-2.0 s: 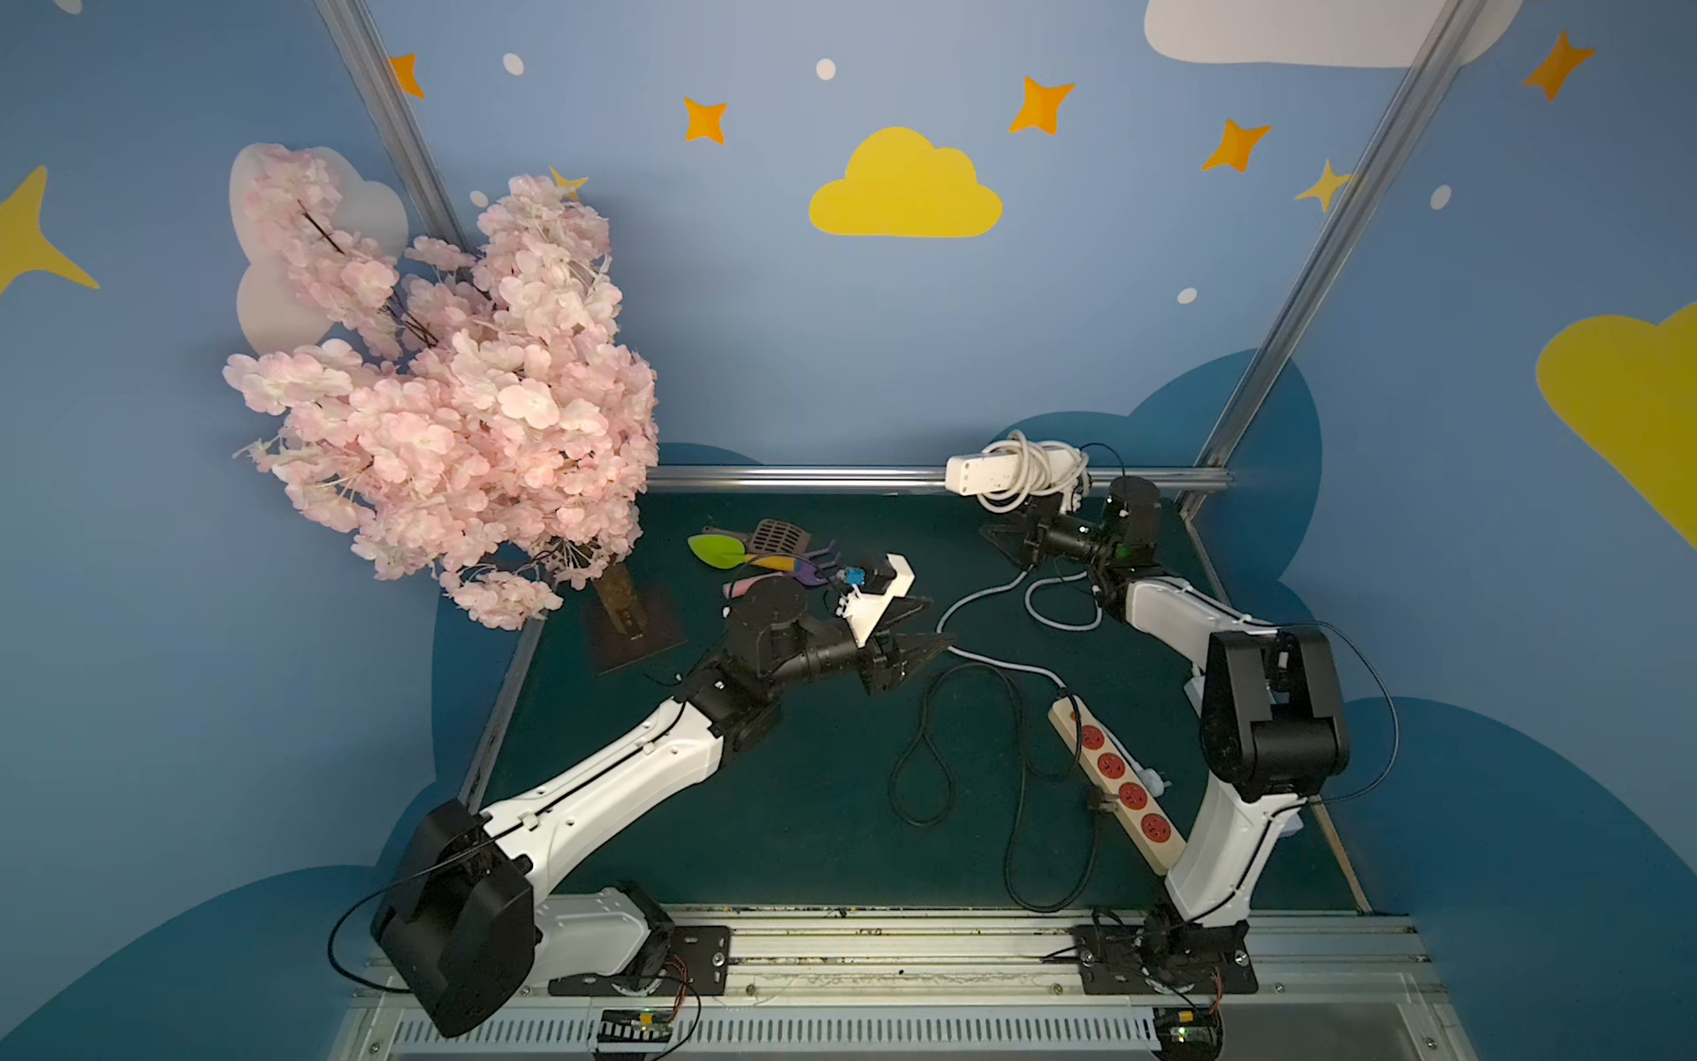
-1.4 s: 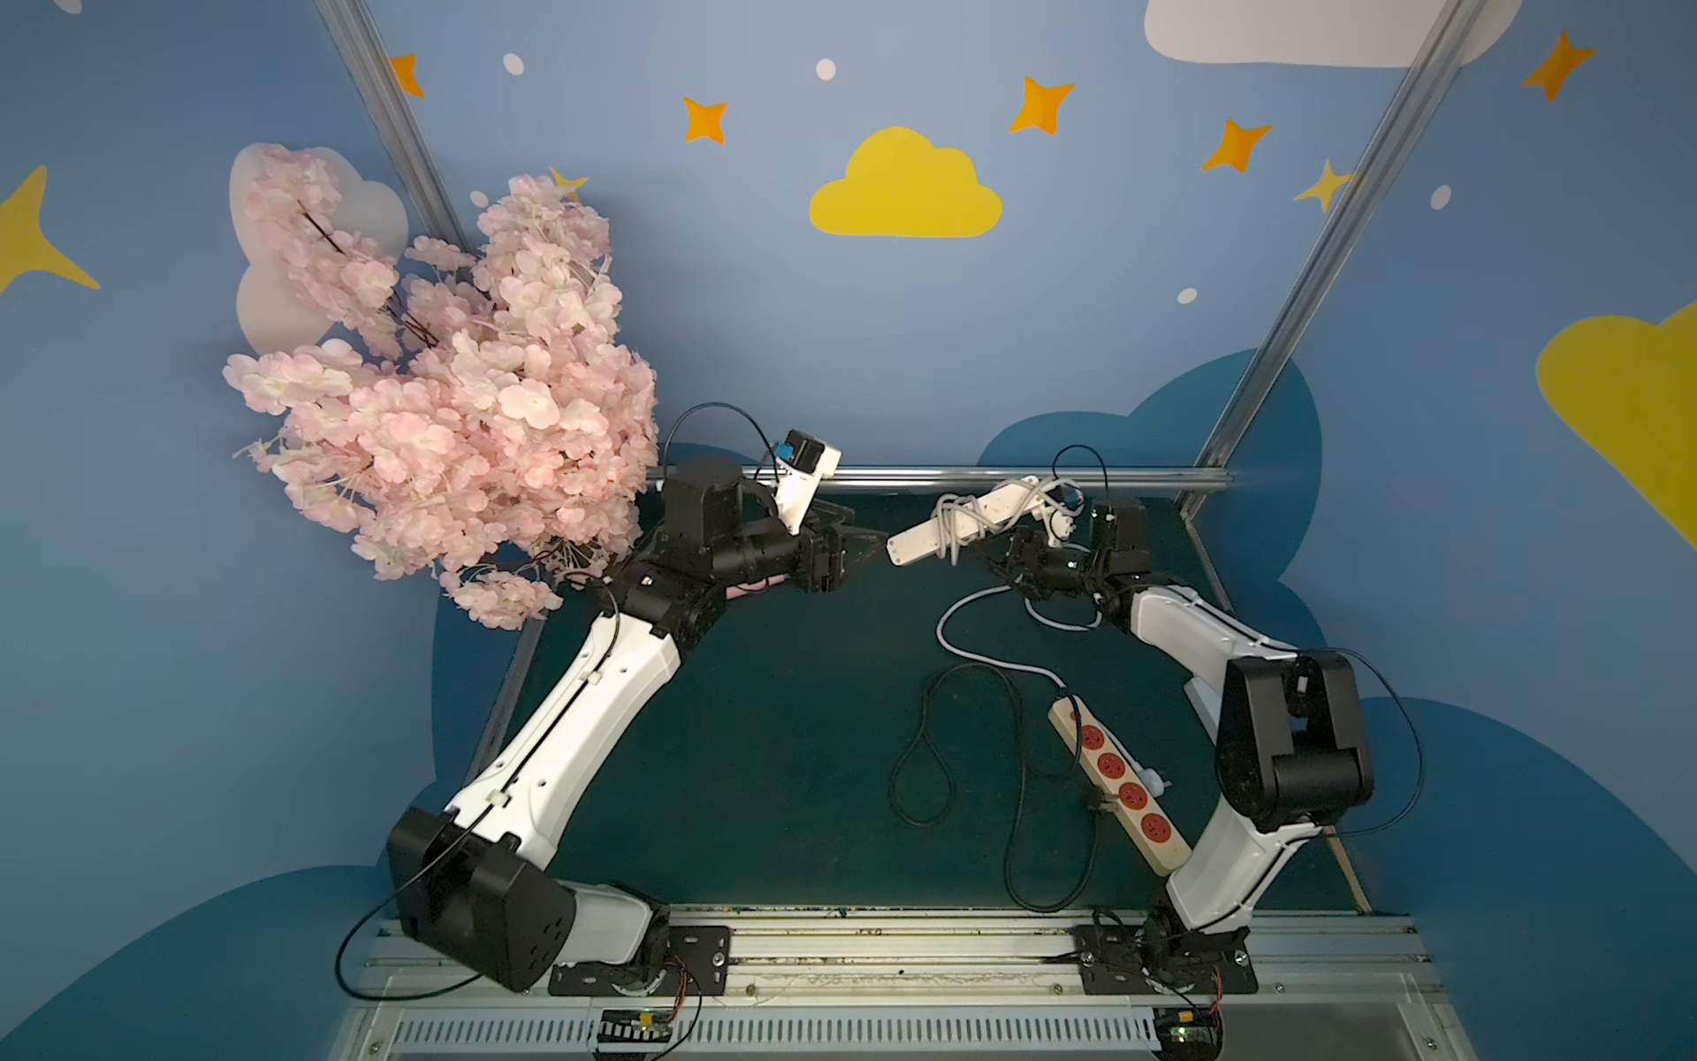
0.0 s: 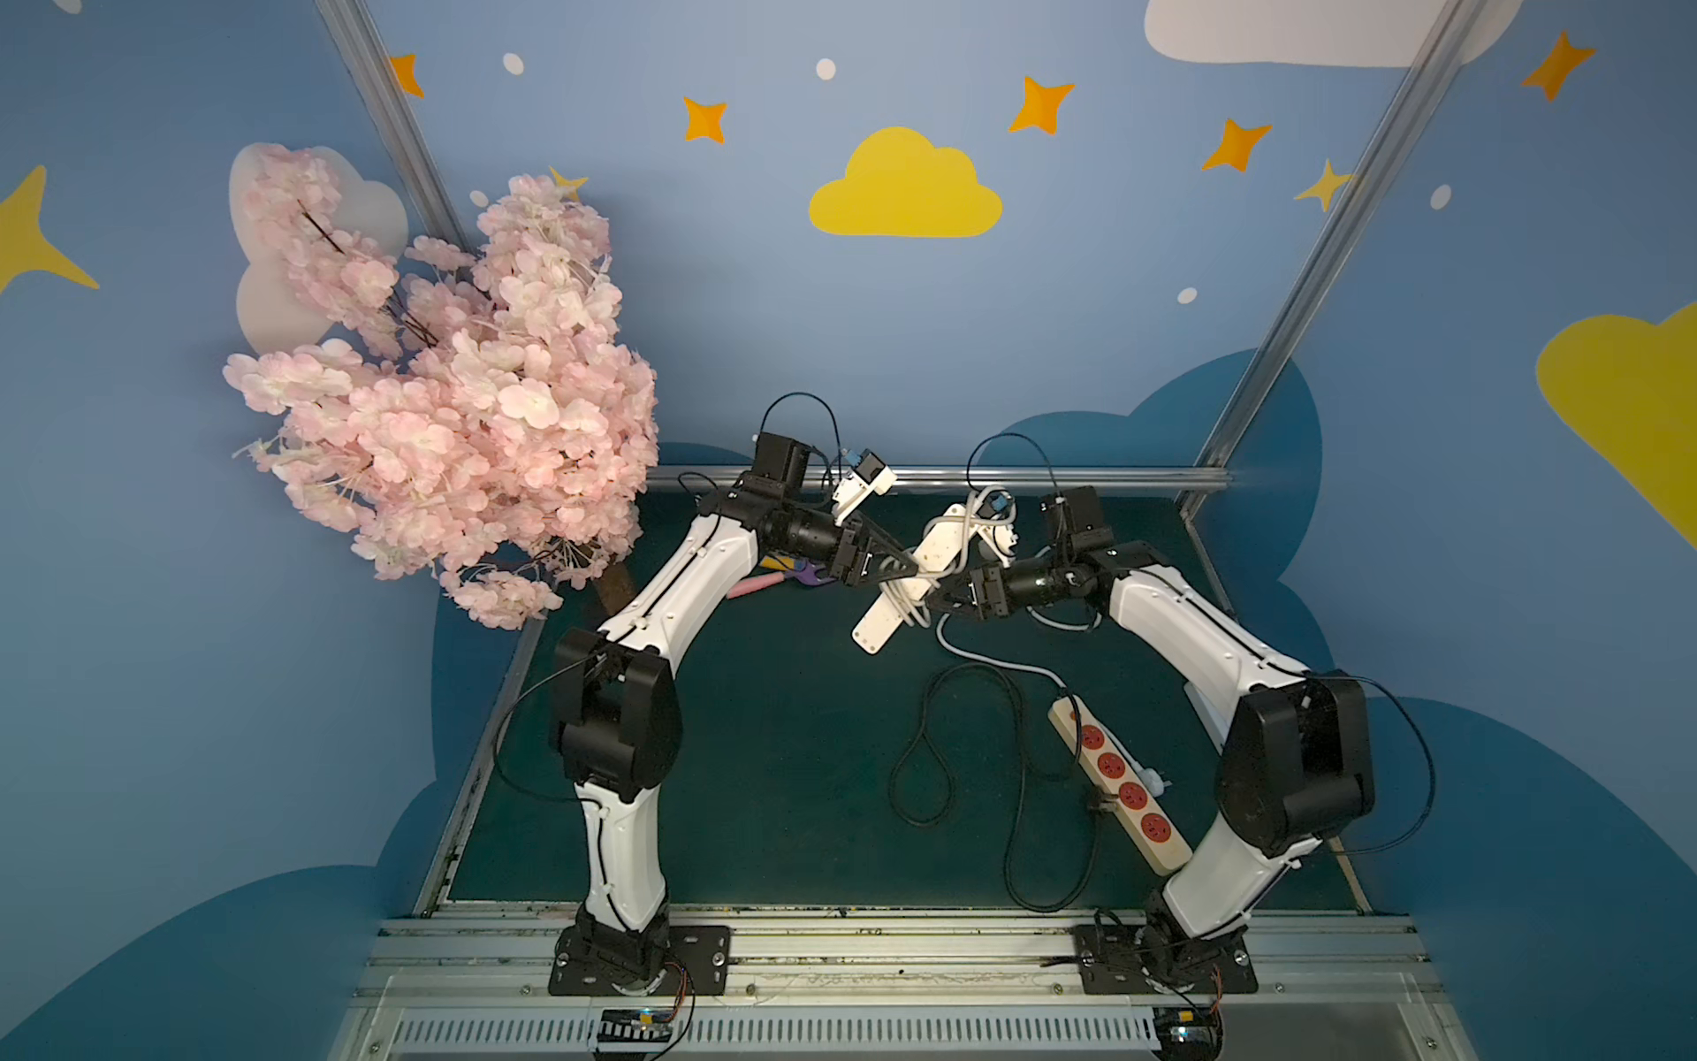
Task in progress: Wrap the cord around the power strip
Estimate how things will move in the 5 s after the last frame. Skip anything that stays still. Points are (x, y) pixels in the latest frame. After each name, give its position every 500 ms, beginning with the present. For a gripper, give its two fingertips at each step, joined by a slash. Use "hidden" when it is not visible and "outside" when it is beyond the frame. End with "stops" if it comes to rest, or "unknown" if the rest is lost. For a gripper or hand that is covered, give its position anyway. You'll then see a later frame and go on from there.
white power strip with wound cord: (917, 578) (901, 586) (888, 594) (885, 591) (882, 588) (879, 588) (875, 592) (881, 595) (885, 600) (875, 607) (829, 634)
robot's left gripper: (901, 549)/(914, 569) (923, 546)/(935, 569) (926, 556)/(930, 564) (916, 549)/(924, 559) (919, 538)/(928, 549) (908, 554)/(918, 564) (908, 548)/(918, 555) (916, 551)/(925, 556) (922, 550)/(930, 555) (908, 553)/(916, 557) (851, 584)/(864, 588)
robot's right gripper: (926, 603)/(941, 595) (913, 609)/(927, 601) (907, 614)/(924, 606) (908, 611)/(938, 606) (937, 598)/(985, 588) (941, 607)/(987, 607) (949, 615)/(987, 611) (937, 556)/(969, 538) (901, 525)/(929, 508) (902, 533)/(914, 526) (898, 602)/(909, 596)

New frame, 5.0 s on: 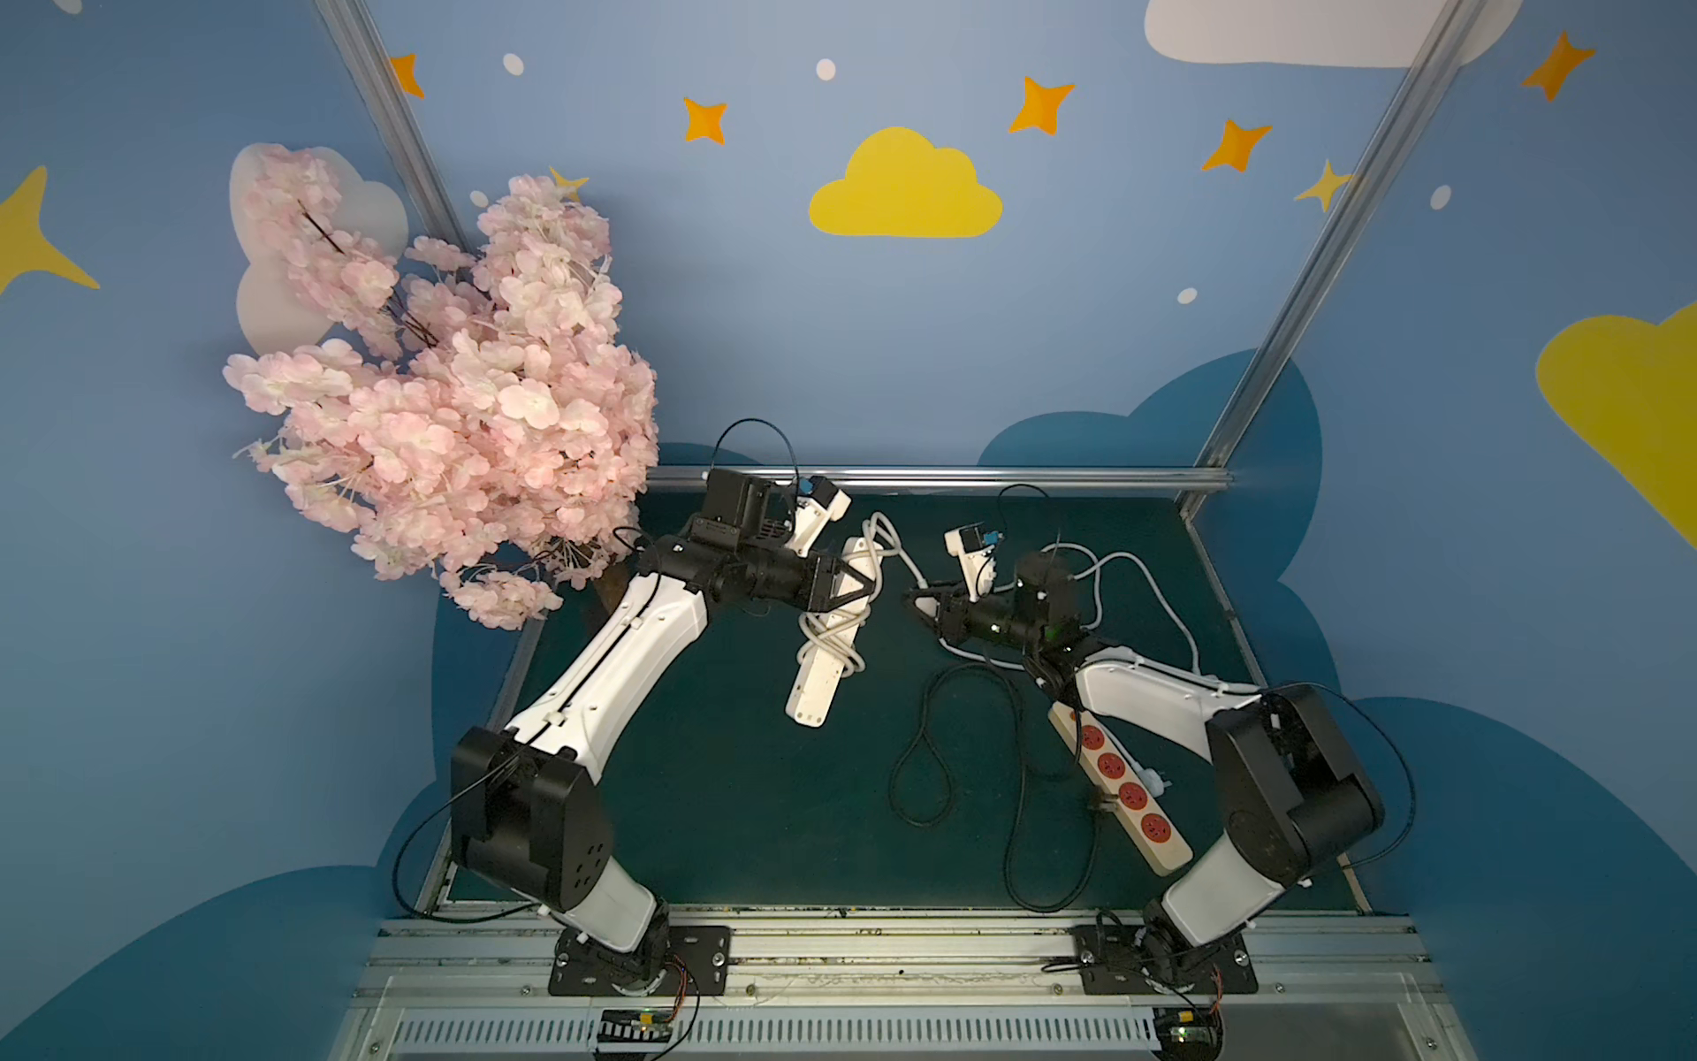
white power strip with wound cord: (833, 631) (780, 666) (727, 704) (709, 706) (695, 706) (680, 704) (667, 699) (646, 693) stops
beige power strip with red sockets: (1119, 785) (1119, 785) hidden hidden (1119, 785) (1119, 785) (1119, 785) (1119, 785) (1119, 785) (1097, 747) (1074, 706)
robot's left gripper: (855, 581)/(867, 585) (785, 621)/(802, 624) (720, 660)/(737, 664) (709, 657)/(725, 663) (690, 643)/(721, 657) (690, 630)/(723, 643) (766, 601)/(802, 618) (841, 628)/(875, 648) stops
robot's right gripper: (901, 597)/(912, 590) (819, 661)/(832, 656) (752, 692)/(765, 695) (771, 665)/(792, 670) (831, 640)/(853, 643) (847, 643)/(868, 646) (998, 653)/(1030, 660) (1100, 754)/(1146, 768) (1083, 759)/(1129, 765) (1065, 745)/(1117, 749) (1060, 740)/(1093, 744)

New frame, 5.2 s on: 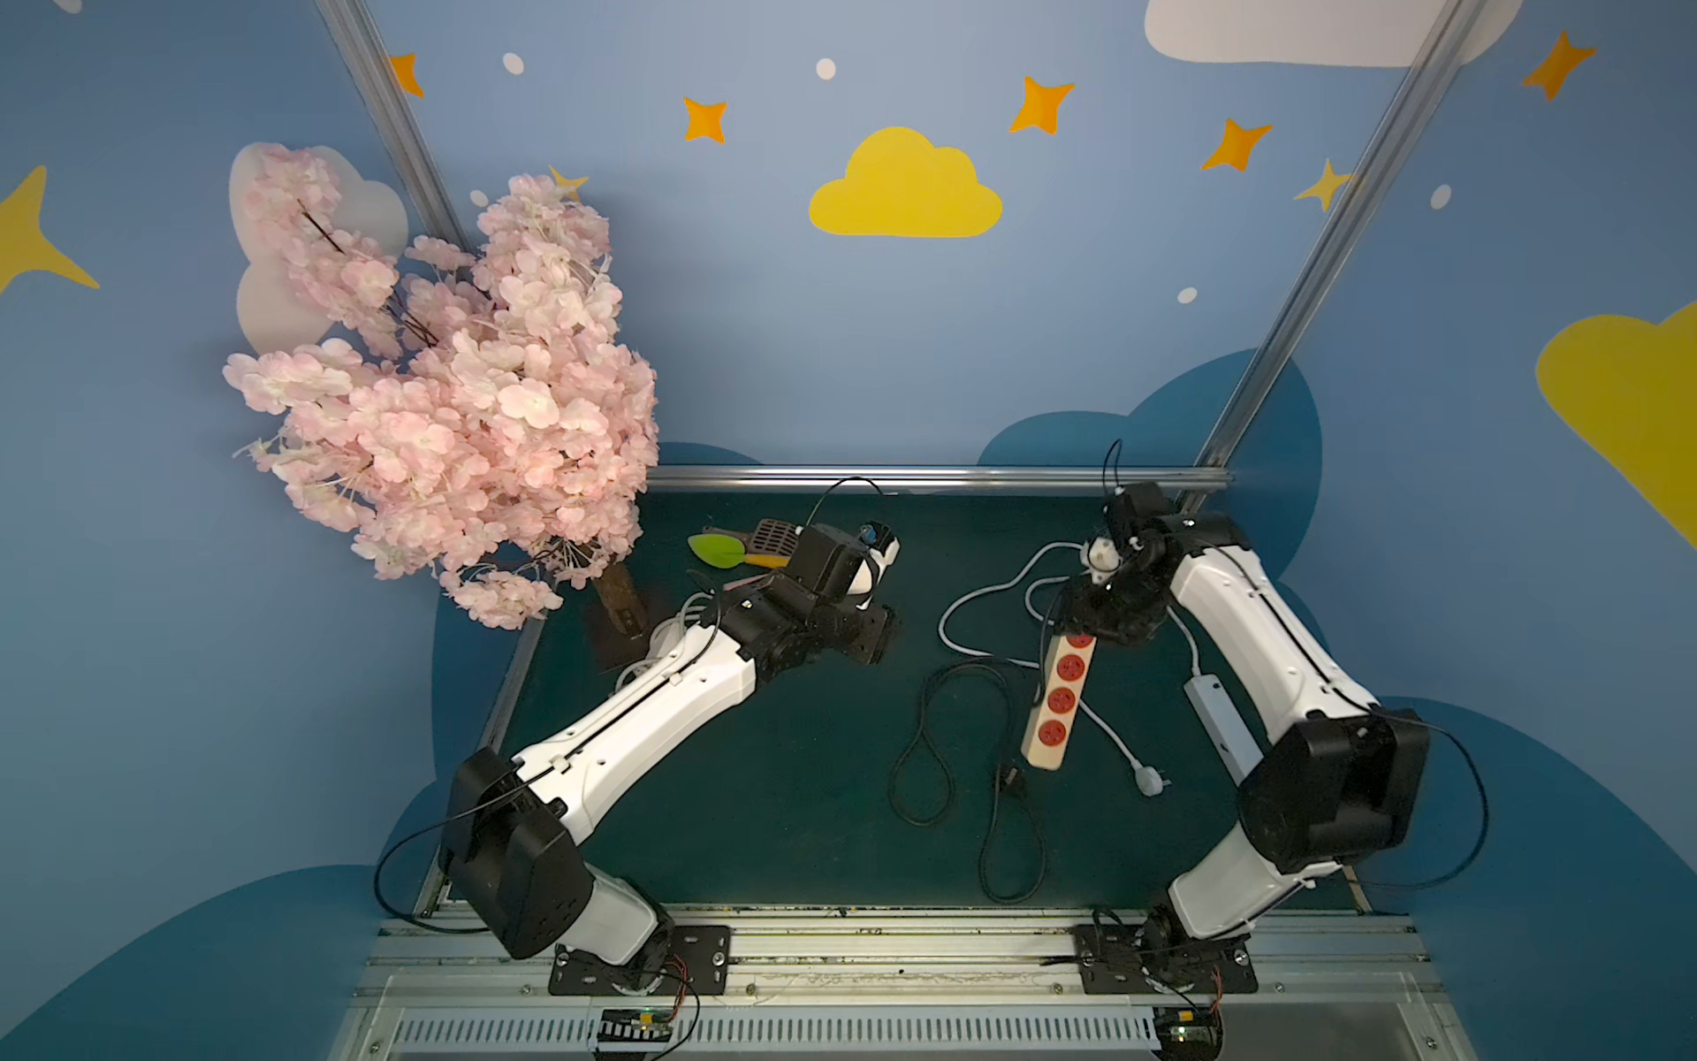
beige power strip with red sockets: (1063, 687) (1025, 642) (999, 610) (990, 589) (978, 547) (970, 495) (983, 474) (985, 473) (929, 440) (898, 489) (924, 588)
black power cord: (981, 753) (976, 737) (973, 725) (971, 718) (962, 705) (949, 684) (947, 674) (945, 671) (943, 669) (950, 693) (970, 686)
robot's left gripper: (861, 607)/(896, 625) (944, 654)/(979, 679) (944, 637)/(978, 661) (969, 643)/(982, 652) (932, 604)/(945, 607) (955, 567)/(965, 564) (968, 551)/(976, 546) (972, 556)/(981, 550) (925, 513)/(931, 507) (851, 532)/(867, 538) (856, 622)/(865, 638)
robot's right gripper: (1055, 633)/(1087, 640) (1022, 556)/(1045, 574) (1013, 551)/(1033, 570) (1022, 530)/(1041, 555) (1052, 520)/(1086, 549) (1091, 563)/(1123, 576) (957, 579)/(996, 565) (930, 517)/(947, 511) (979, 528)/(981, 527) (961, 587)/(963, 585) (992, 511)/(994, 509)

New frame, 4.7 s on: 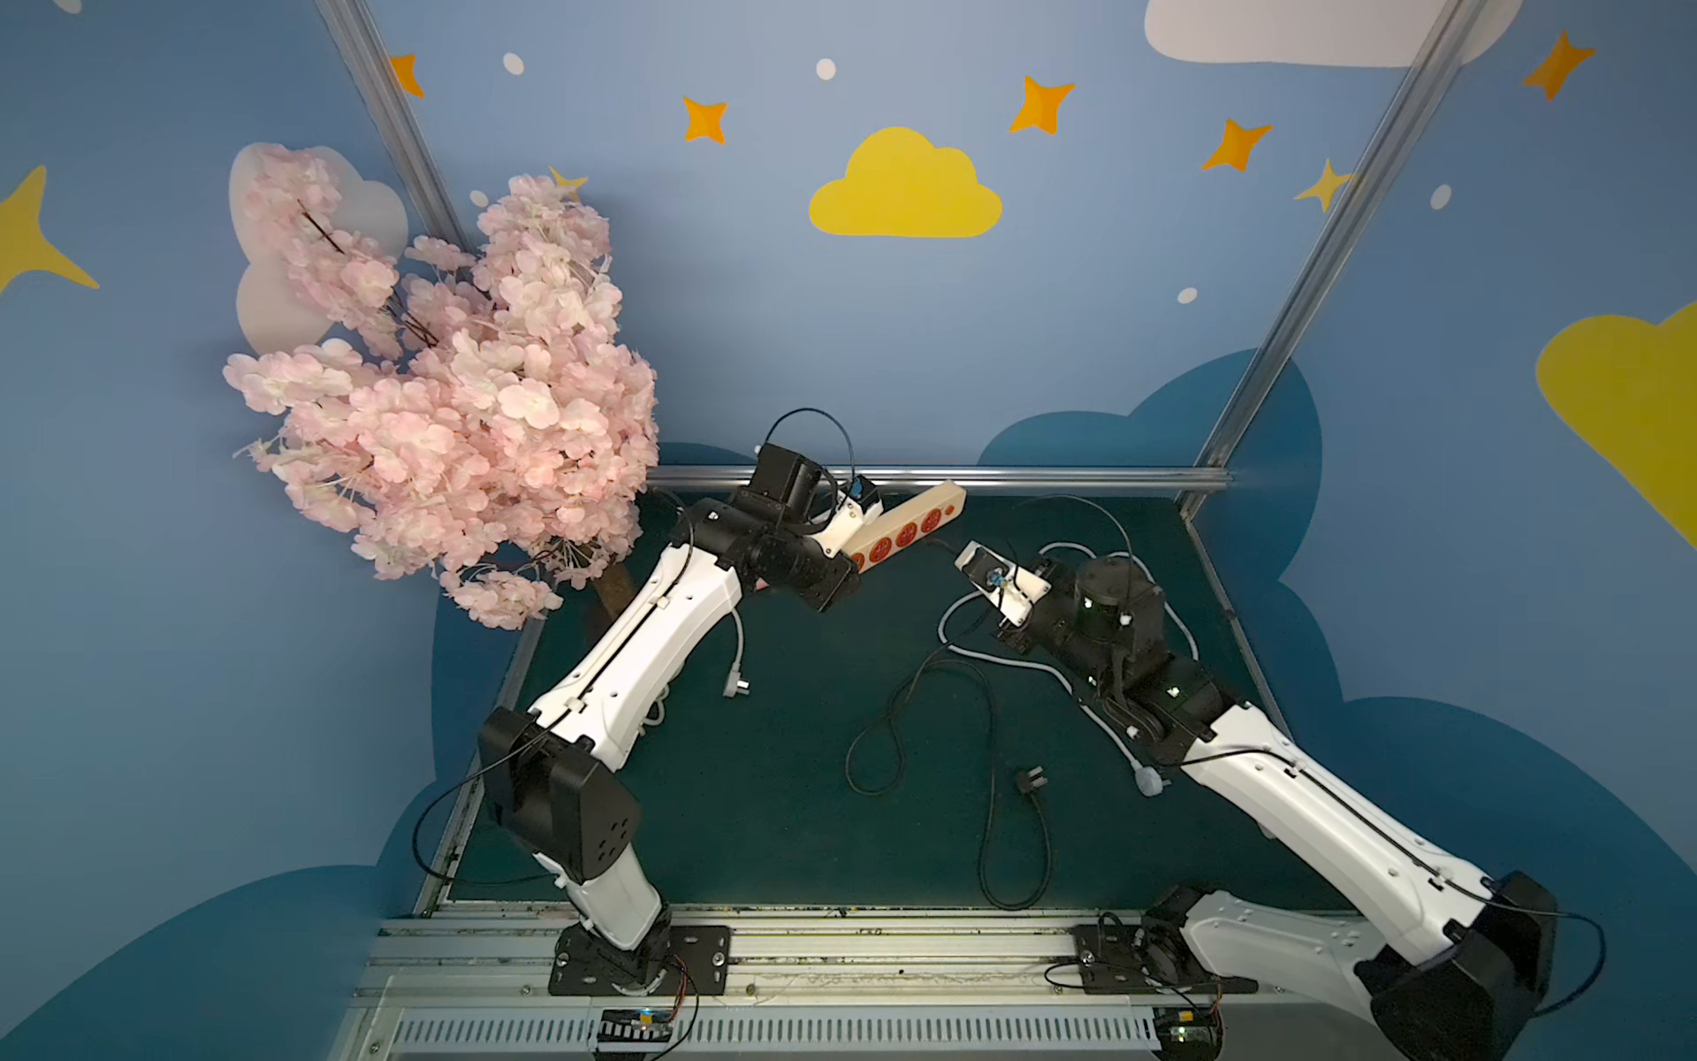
beige power strip with red sockets: (896, 530) (941, 604) (974, 575) (967, 495) (907, 437) (865, 423) (882, 482) (928, 610) (952, 565) (939, 477) (863, 434)
black power cord: (955, 708) (981, 677) (999, 668) (991, 653) (974, 641) (973, 637) (993, 654) (1013, 650) (1013, 658) (989, 639) (971, 620)
robot's left gripper: (837, 570)/(851, 582) (868, 635)/(876, 652) (911, 613)/(917, 630) (923, 546)/(932, 560) (887, 481)/(898, 486) (831, 467)/(846, 471) (828, 497)/(844, 506) (864, 634)/(872, 649) (899, 608)/(904, 622) (905, 530)/(911, 541) (820, 496)/(832, 502)
robot's right gripper: (981, 565)/(983, 562) (1015, 502)/(1017, 500) (993, 490)/(1014, 474) (964, 508)/(990, 502) (895, 557)/(896, 556) (931, 597)/(933, 596) (941, 609)/(942, 607) (1002, 482)/(1003, 480) (993, 498)/(996, 494) (899, 558)/(900, 558) (953, 586)/(954, 586)

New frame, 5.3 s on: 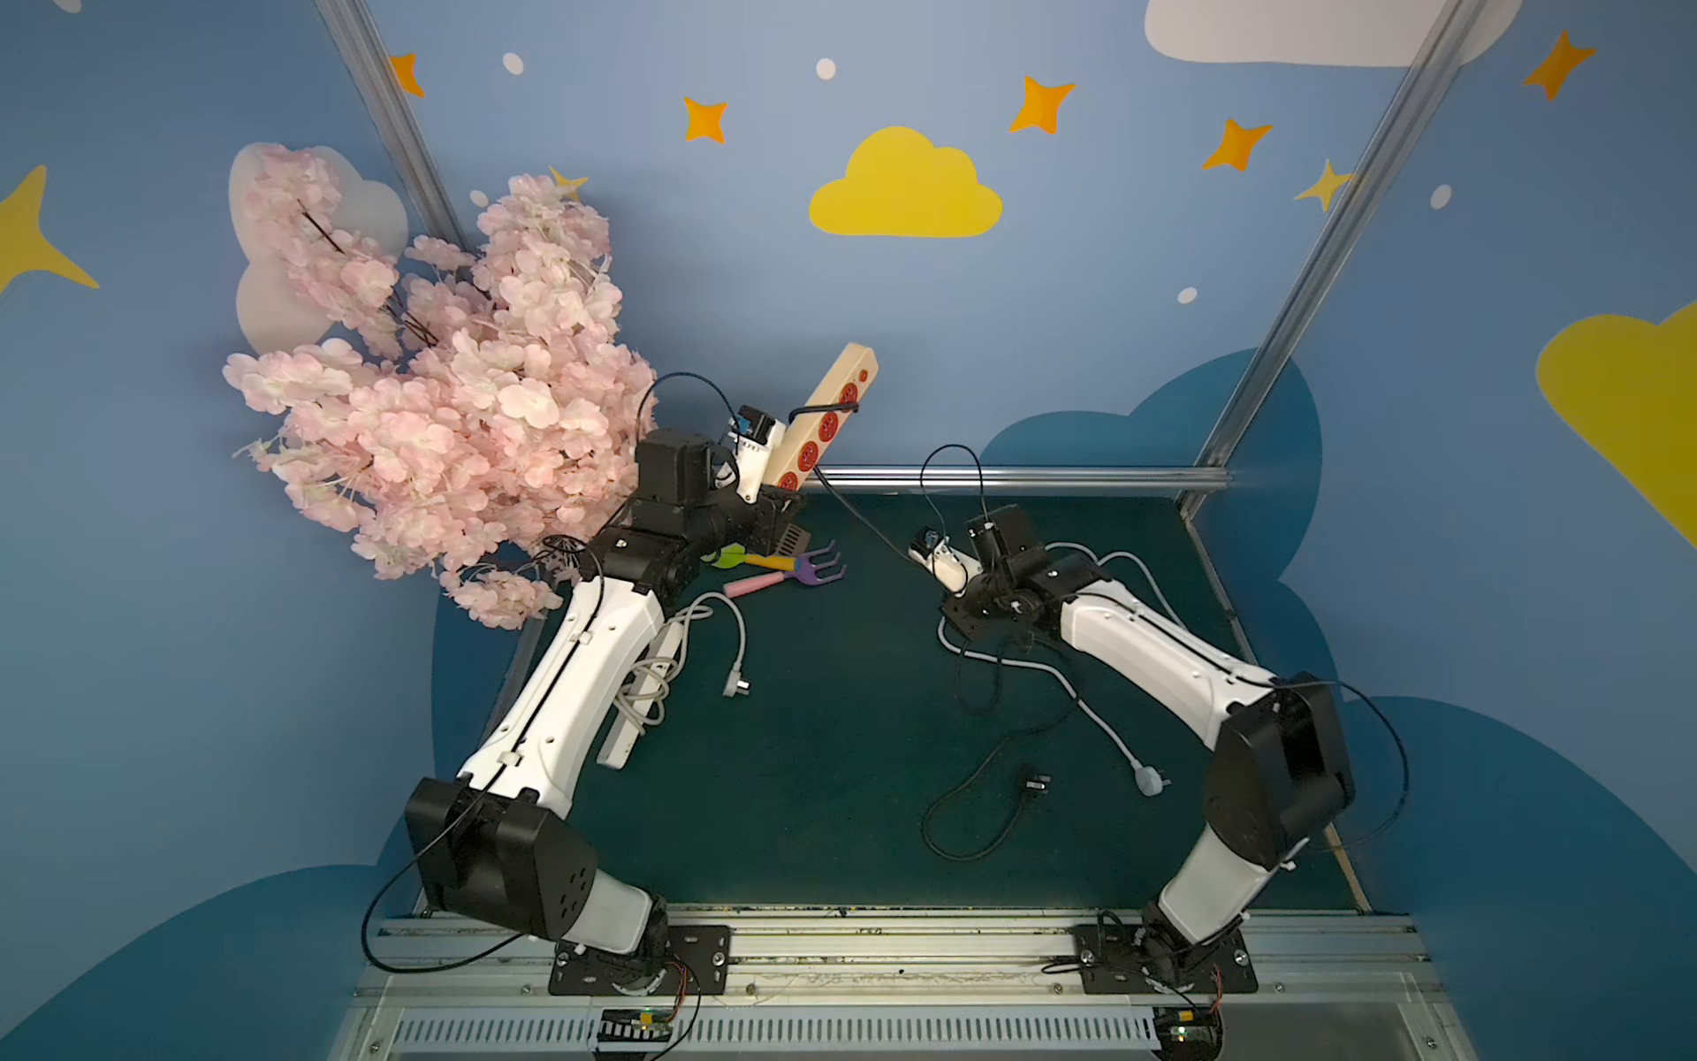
beige power strip with red sockets: (817, 432) (894, 574) (930, 587) (932, 534) (888, 463) (834, 392) (862, 444) (901, 515) (928, 549) (903, 480) (847, 441)
black power cord: (963, 618) (996, 640) (1008, 645) (1008, 632) (978, 609) (941, 584) (949, 594) (965, 609) (972, 616) (953, 592) (933, 581)
robot's left gripper: (779, 489)/(797, 497) (833, 618)/(844, 631) (885, 631)/(891, 643) (886, 576)/(892, 588) (875, 522)/(882, 535) (809, 444)/(825, 452) (797, 513)/(812, 525) (849, 620)/(857, 636) (879, 597)/(885, 610) (872, 538)/(881, 550) (801, 474)/(817, 481)
robot's right gripper: (947, 599)/(949, 597) (978, 490)/(979, 489) (967, 477)/(968, 476) (957, 489)/(971, 478) (955, 525)/(962, 523) (923, 597)/(924, 596) (929, 562)/(930, 561) (973, 440)/(974, 439) (945, 472)/(951, 466) (912, 500)/(923, 495) (894, 585)/(895, 585)

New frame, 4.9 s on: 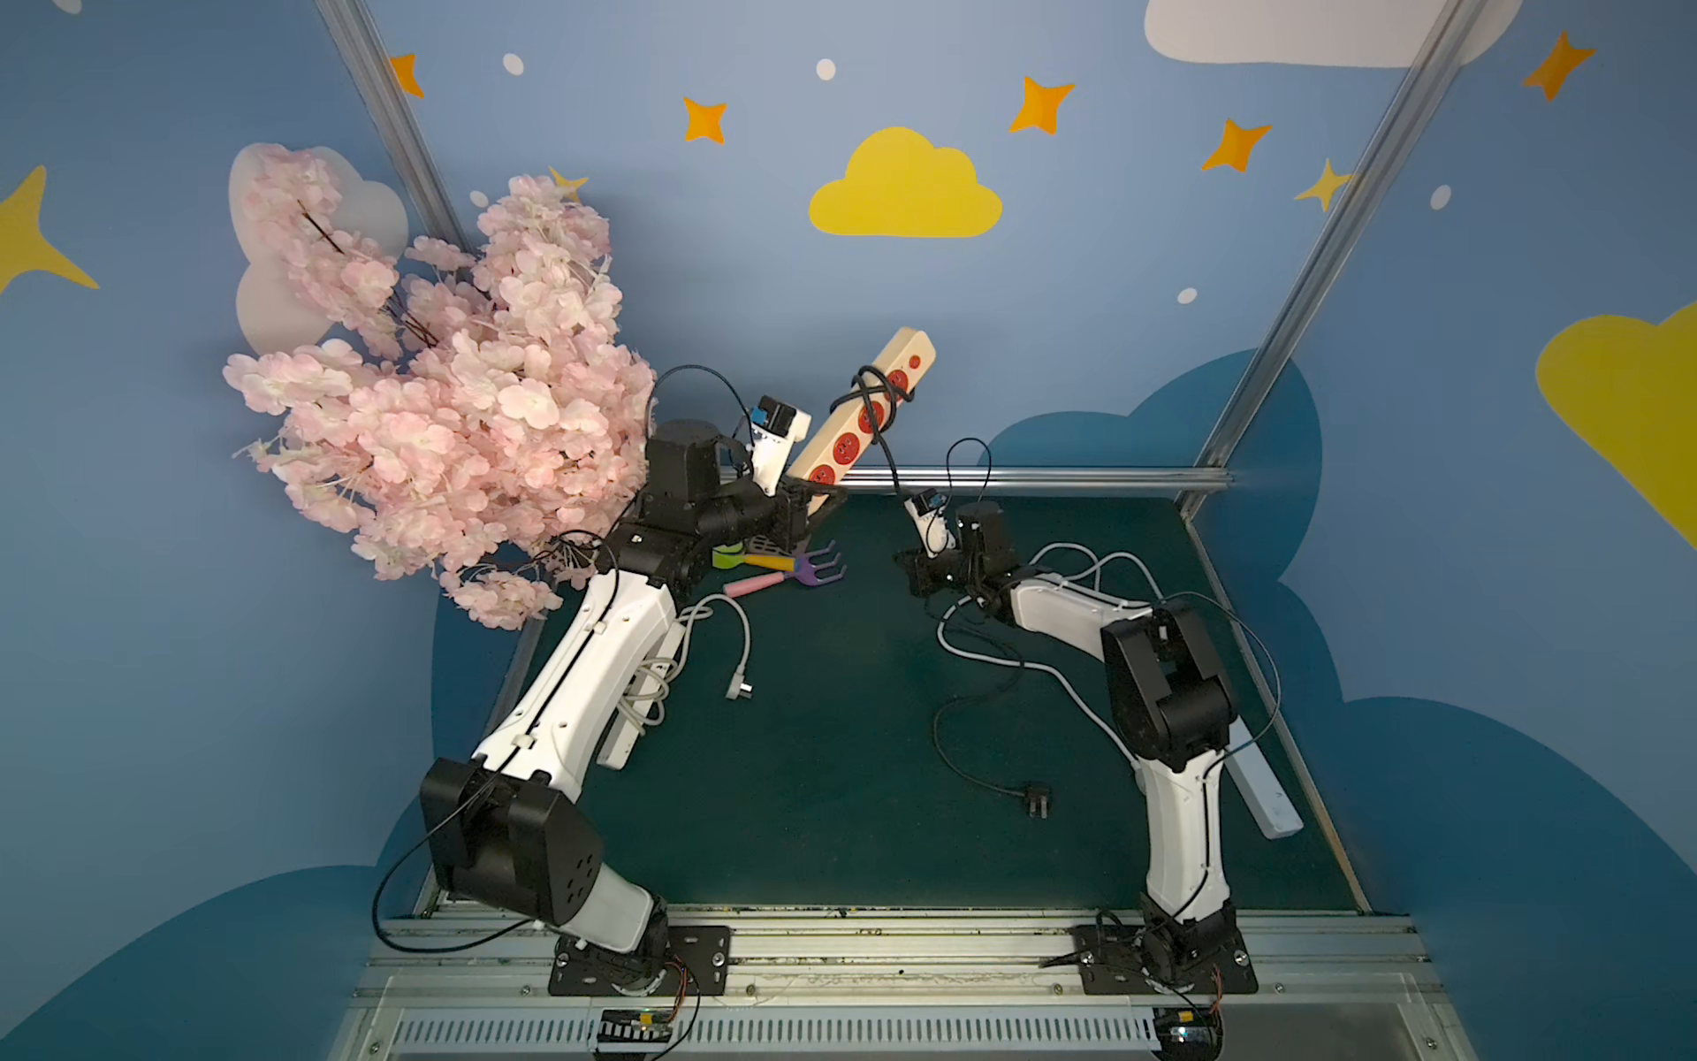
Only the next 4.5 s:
beige power strip with red sockets: (856, 430) (822, 472) (871, 515) (920, 558) (923, 542) (872, 479) (848, 499) (903, 584) (926, 577) (917, 517)
black power cord: (933, 565) (933, 623) (957, 623) (980, 623) (989, 603) (978, 575) (968, 589) (972, 575) (982, 565) (978, 536)
robot's left gripper: (825, 481)/(839, 490) (778, 512)/(794, 521) (842, 610)/(852, 626) (882, 631)/(889, 645) (887, 595)/(895, 609) (807, 486)/(822, 491) (801, 537)/(817, 547) (851, 630)/(860, 645) (871, 617)/(879, 632) (864, 562)/(874, 577)
robot's right gripper: (895, 557)/(896, 556) (904, 604)/(904, 603) (956, 481)/(957, 480) (950, 492)/(955, 485) (937, 504)/(954, 495) (905, 584)/(905, 583) (895, 584)/(896, 582) (949, 486)/(949, 485) (944, 474)/(946, 470) (938, 503)/(957, 487)

